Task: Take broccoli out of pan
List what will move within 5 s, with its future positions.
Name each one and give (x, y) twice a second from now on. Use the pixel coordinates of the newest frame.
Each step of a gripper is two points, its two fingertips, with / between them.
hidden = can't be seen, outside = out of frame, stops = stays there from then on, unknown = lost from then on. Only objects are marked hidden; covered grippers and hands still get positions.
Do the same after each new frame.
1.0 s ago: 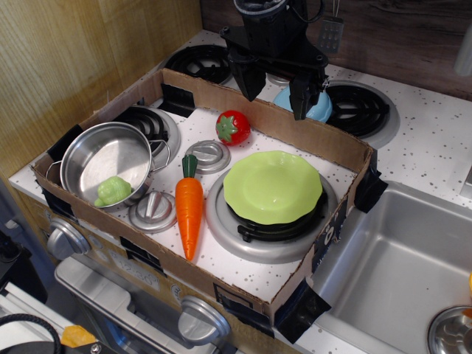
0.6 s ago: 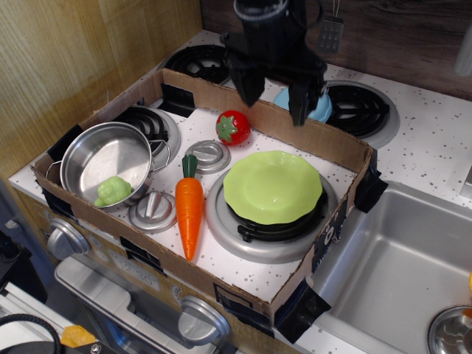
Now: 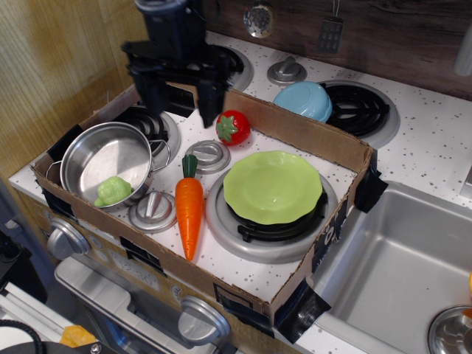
green toy broccoli: (113, 192) (113, 192) (113, 192) (113, 192) (111, 192) (105, 186) (91, 152) (153, 161) (223, 209) (251, 265) (255, 279)
black robot gripper: (156, 113)/(208, 127) (97, 125)/(147, 133) (69, 148)/(118, 154) (71, 171)/(118, 176) (85, 186)/(126, 191) (89, 186)/(121, 191) (79, 148)/(111, 153) (138, 161)/(172, 161) (206, 209)/(241, 205) (232, 256)/(266, 250) (217, 265)/(279, 255)

